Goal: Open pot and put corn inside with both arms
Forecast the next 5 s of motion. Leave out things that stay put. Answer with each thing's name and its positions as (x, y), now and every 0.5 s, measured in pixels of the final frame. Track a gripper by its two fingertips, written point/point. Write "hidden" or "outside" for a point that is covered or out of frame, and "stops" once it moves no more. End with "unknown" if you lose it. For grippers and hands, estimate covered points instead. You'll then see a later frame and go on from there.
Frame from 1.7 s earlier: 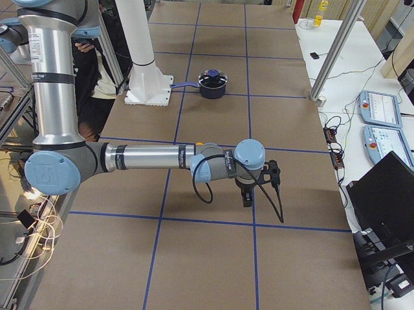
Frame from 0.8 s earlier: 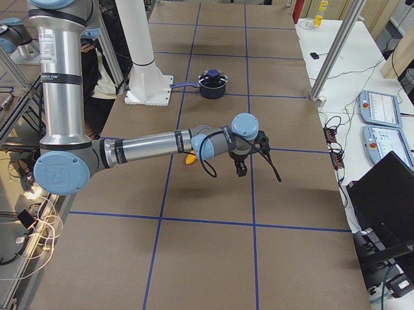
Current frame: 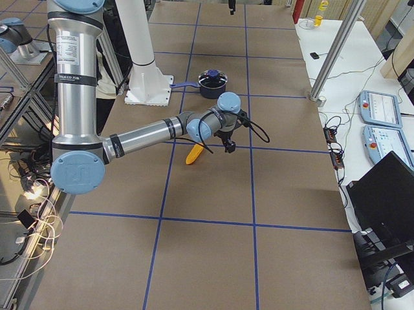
yellow corn cob: (195, 153) (195, 153) (195, 153) (195, 153) (194, 153) (194, 154) (193, 154) (195, 152) (199, 148) (202, 144) (202, 144)
robot's left gripper: (233, 12)/(231, 15) (230, 17)/(229, 22) (225, 30)/(224, 36) (219, 42)/(220, 48) (217, 50)/(218, 57) (218, 54)/(219, 61) (219, 55)/(220, 62) (218, 56)/(219, 63) (215, 63)/(216, 71) (213, 68)/(213, 76) (211, 71)/(210, 79)
robot's right gripper: (216, 136)/(226, 151) (205, 133)/(217, 146) (199, 135)/(211, 146) (196, 141)/(208, 152) (194, 144)/(206, 154) (192, 145)/(204, 155) (195, 149)/(200, 153) (195, 147)/(200, 151) (201, 140)/(207, 145) (204, 138)/(210, 143) (205, 138)/(210, 143)

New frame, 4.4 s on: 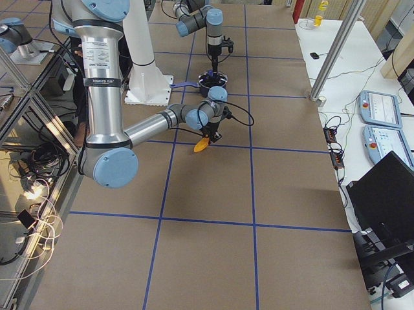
yellow corn cob: (202, 144) (202, 144) (203, 144) (204, 140) (210, 122) (215, 103) (214, 83) (213, 81) (212, 79) (211, 77) hidden
glass lid with blue knob: (213, 78) (213, 77) (213, 77) (213, 74) (214, 64) (215, 53) (219, 42) (220, 40) (221, 39) stops
robot's left gripper: (214, 68)/(214, 76) (211, 71)/(211, 79) (210, 73)/(210, 79) (211, 70)/(210, 75) (212, 57)/(211, 62) (217, 48)/(215, 53) (221, 40)/(218, 44) (221, 34)/(218, 38) stops
robot's right gripper: (204, 138)/(209, 143) (205, 138)/(210, 143) (205, 138)/(210, 143) (206, 137)/(211, 141) (215, 120)/(220, 124) (219, 98)/(223, 103) (219, 80)/(222, 85) (219, 69)/(222, 74) (219, 70)/(221, 75) (215, 75)/(217, 80) (215, 71)/(219, 79)

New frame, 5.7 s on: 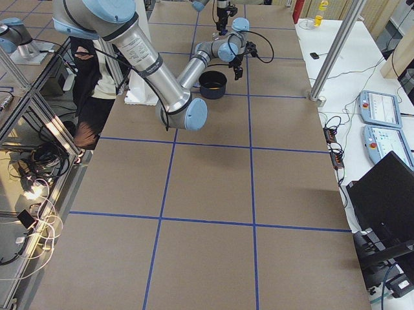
robot's left gripper: (223, 32)/(219, 35) (223, 33)/(220, 36) (222, 34)/(219, 37) (223, 34)/(220, 37) (223, 35)/(220, 38) (224, 33)/(220, 38) (230, 21)/(226, 25) (235, 4)/(230, 8) outside stops
robot's right gripper: (230, 69)/(236, 80) (244, 83)/(250, 96) (247, 91)/(253, 106) (247, 93)/(253, 107) (247, 92)/(253, 107) (248, 92)/(254, 107) (254, 102)/(260, 118) (259, 130)/(265, 148) (250, 160)/(256, 180) (242, 178)/(248, 198) (242, 179)/(248, 200)

